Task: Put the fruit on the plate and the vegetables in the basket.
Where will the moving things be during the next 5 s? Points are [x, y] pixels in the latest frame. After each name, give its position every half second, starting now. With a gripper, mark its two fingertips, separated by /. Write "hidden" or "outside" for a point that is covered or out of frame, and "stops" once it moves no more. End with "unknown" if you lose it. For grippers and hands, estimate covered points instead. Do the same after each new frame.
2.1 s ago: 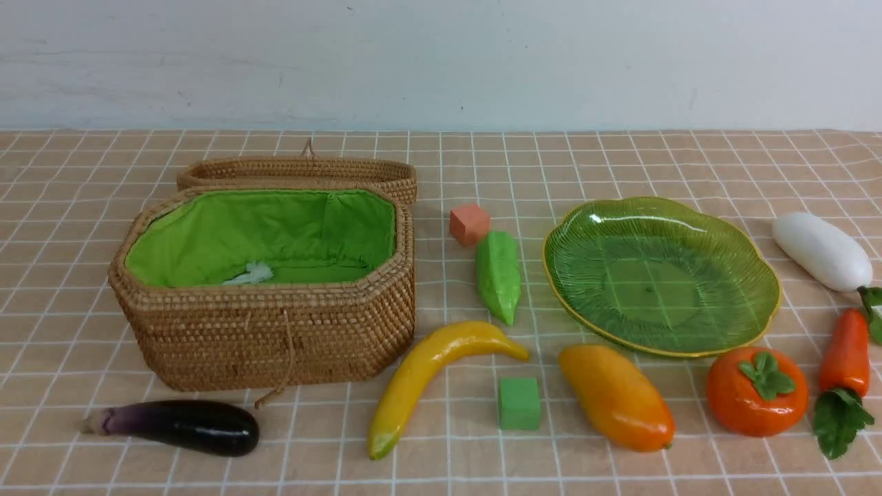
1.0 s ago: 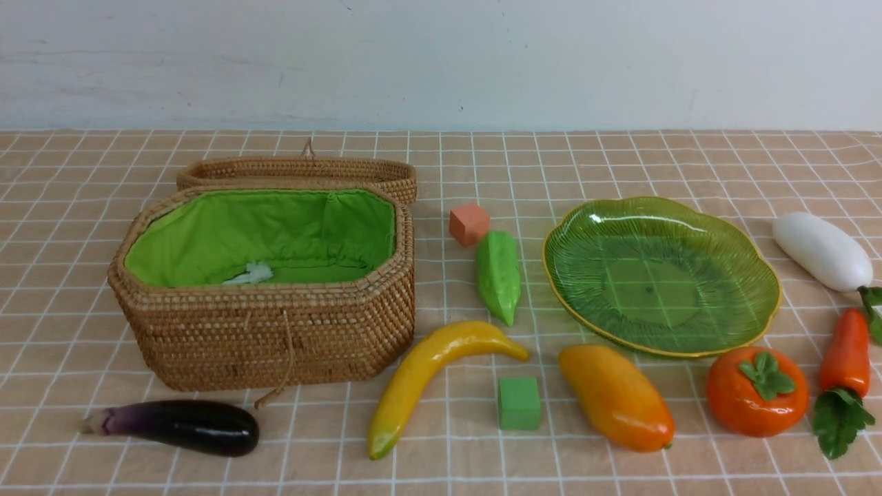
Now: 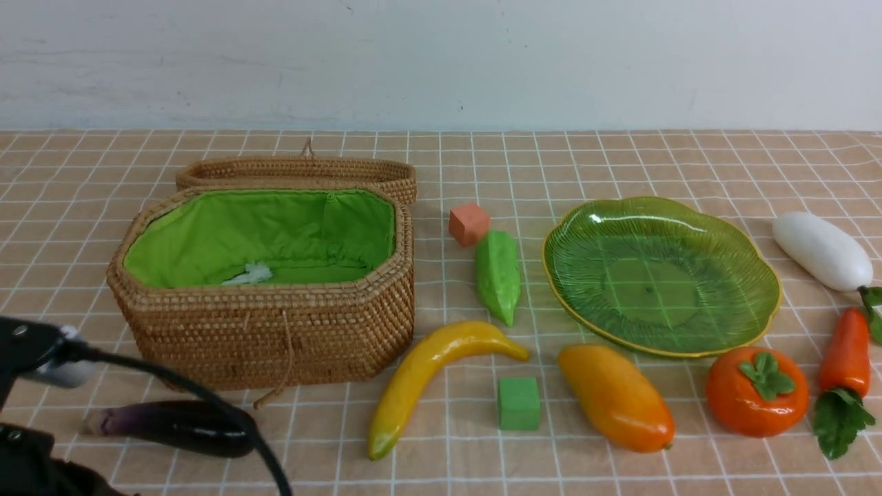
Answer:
purple eggplant: [179, 426] [179, 426] [179, 426] hidden hidden [174, 456] [163, 463] [218, 372] hidden [281, 265] hidden
robot's left gripper: outside [193, 470]/[193, 470] [218, 420]/[220, 486] [215, 414]/[205, 469] [199, 474]/outside [210, 428]/outside [215, 452]/outside [242, 360]/[252, 417] [312, 171]/[327, 217] [287, 145]/[330, 212] [422, 327]/[422, 327]

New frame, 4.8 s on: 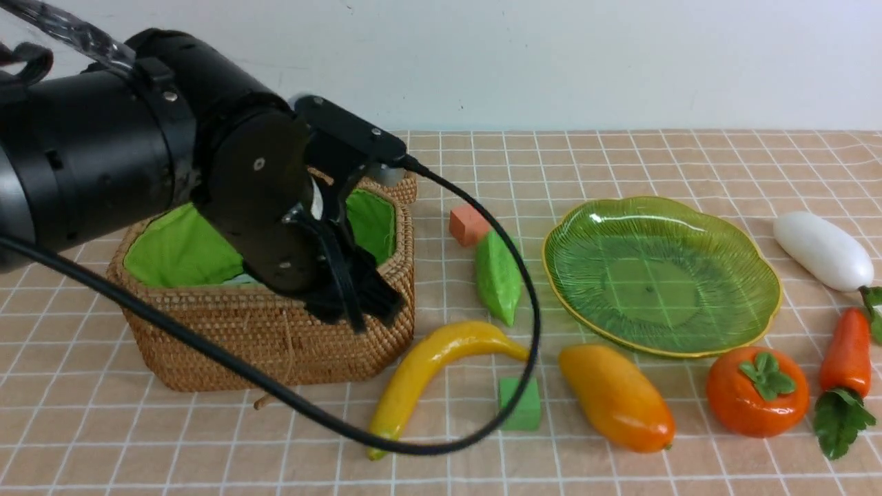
yellow banana: [430, 369] [430, 369] [427, 372] [513, 343] [599, 313] [685, 284] [671, 277] [660, 271] stops
green gourd: [499, 276] hidden hidden hidden hidden [499, 276] [499, 276] [499, 276] [495, 272] [457, 236] [354, 155]
robot's left gripper: [304, 271]/[342, 297] [489, 326]/[505, 341] [455, 325]/[473, 364] [451, 325]/[465, 354] [654, 207]/[685, 233] [700, 214]/[730, 243] [665, 211]/[699, 238] [534, 241]/[570, 249] [473, 266]/[518, 281] [471, 229]/[514, 246] [307, 133]/[349, 174]

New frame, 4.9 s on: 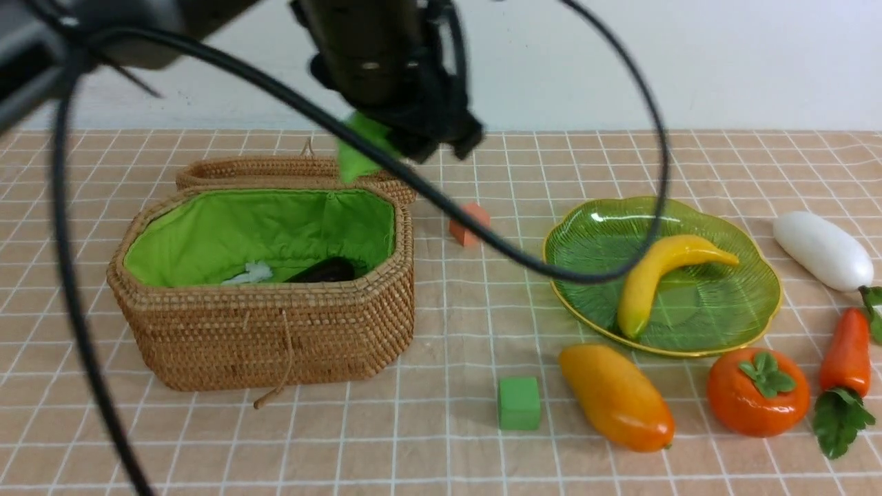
green gourd: [367, 143] [302, 202] [238, 260] [208, 282] stops
orange mango: [616, 397] [616, 397] [616, 397] [616, 397] [616, 397] [644, 368] [679, 332] [714, 296] [720, 288] [720, 286] [712, 279]
carrot with leaves: [845, 378] [845, 378] [845, 378] [845, 378] [845, 378] [845, 378] [845, 378] [845, 378] [846, 379] [847, 381] [631, 227]
robot's left gripper: [375, 111]/[422, 149] [240, 207]/[267, 247] [200, 192]/[259, 223] [242, 327]/[242, 327] [195, 376]/[195, 376] [198, 395]/[198, 395] [199, 381]/[199, 381] [200, 397]/[200, 397] [200, 399]/[200, 400] [200, 408]/[200, 408] [195, 412]/[195, 412]
robot's right gripper: outside outside outside [655, 391]/[680, 381] [587, 406]/[647, 383] [569, 425]/[626, 408] [658, 257]/[720, 256] [678, 271]/[745, 272] outside [812, 359]/[859, 382] [772, 300]/[817, 310]

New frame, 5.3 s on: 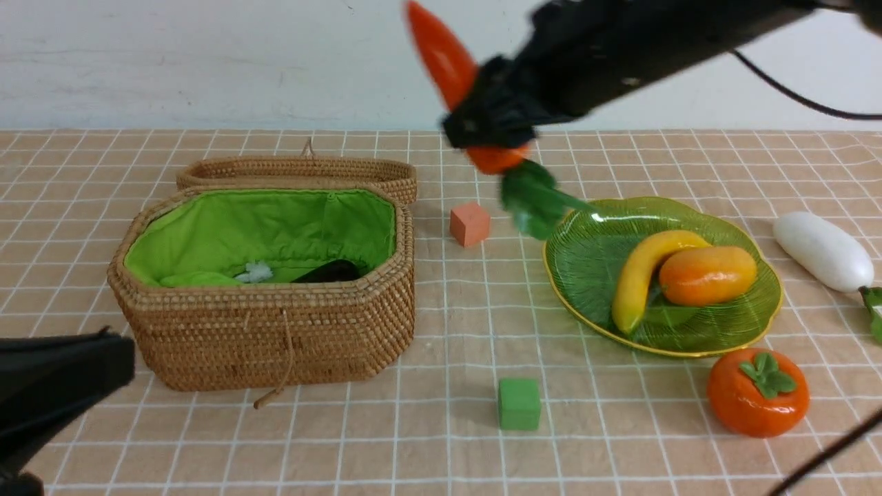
carrot with leaves: [487, 124] [333, 242] [291, 273] stops
orange-red persimmon: [757, 391] [757, 391] [757, 391] [757, 391] [750, 391] [730, 396] [706, 403] [693, 394] [684, 294] [619, 238] [598, 248]
robot's left gripper: [124, 356]/[124, 357] [80, 339]/[81, 339] [157, 336]/[158, 337] [179, 345]/[180, 346] [182, 346]/[183, 347] [182, 357]/[182, 358] [182, 358]/[183, 359] [185, 362]/[187, 364] [188, 347]/[190, 348] [189, 344]/[191, 346] [191, 328]/[193, 331]
robot's right gripper: [444, 138]/[478, 116] [259, 215]/[297, 157] [554, 46]/[574, 35] [864, 373]/outside [735, 373]/[791, 402] [721, 381]/[773, 408] [690, 398]/[743, 418] [664, 408]/[709, 422] [690, 229]/[737, 243] [603, 230]/[654, 240] [796, 202]/[843, 197]

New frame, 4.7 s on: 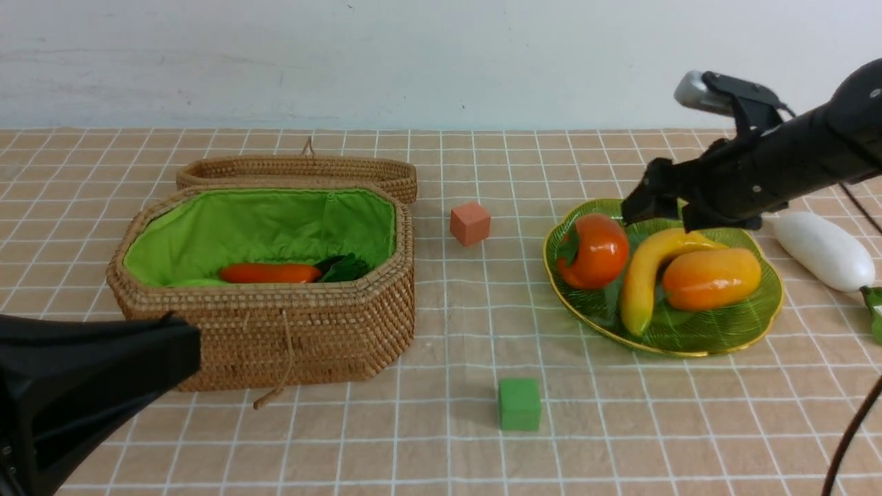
white radish with leaves: [830, 259] [830, 259] [830, 259] [685, 196] [541, 134] [358, 149] [287, 225] [305, 240] stops
robot's left gripper: [188, 344]/[191, 346] [192, 328]/[194, 331] [191, 328]/[195, 332] [191, 329]/[195, 332] [153, 297]/[158, 301] outside/[1, 257] [14, 262]/[20, 263] outside [63, 478]/[67, 482] outside outside
robot's right gripper: [623, 215]/[678, 222] [876, 238]/outside [821, 284]/[881, 276] [845, 268]/[850, 268] [741, 146]/[742, 146] [334, 135]/[336, 134] [287, 258]/[338, 222] [640, 171]/[651, 163] outside outside outside

